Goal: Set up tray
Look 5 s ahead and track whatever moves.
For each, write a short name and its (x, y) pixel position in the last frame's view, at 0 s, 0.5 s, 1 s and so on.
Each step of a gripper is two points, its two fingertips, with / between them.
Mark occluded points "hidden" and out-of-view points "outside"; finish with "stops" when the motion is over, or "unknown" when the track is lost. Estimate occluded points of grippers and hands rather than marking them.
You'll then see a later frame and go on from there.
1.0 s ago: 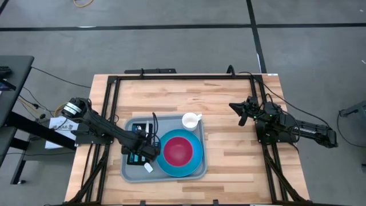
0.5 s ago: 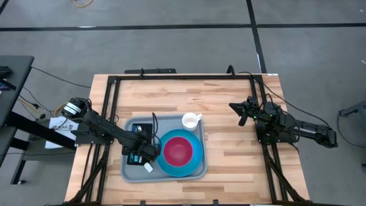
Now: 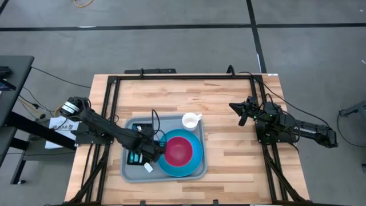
robot's left gripper: (153, 147)/(157, 147) (162, 115)/(164, 117) (156, 123)/(155, 128) (145, 117)/(144, 118) (134, 122)/(135, 122) (141, 131)/(142, 131) (142, 131)/(143, 132) (141, 133)/(142, 134) (145, 134)/(146, 134) (150, 133)/(150, 134) (146, 116)/(146, 117)

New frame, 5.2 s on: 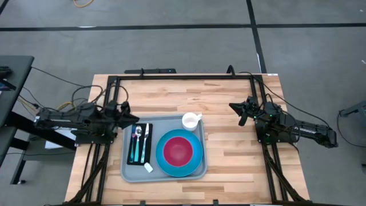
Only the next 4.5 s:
robot's left gripper: (140, 118)/(139, 119) (134, 120)/(133, 121) (140, 125)/(139, 127) (143, 124)/(143, 126) stops

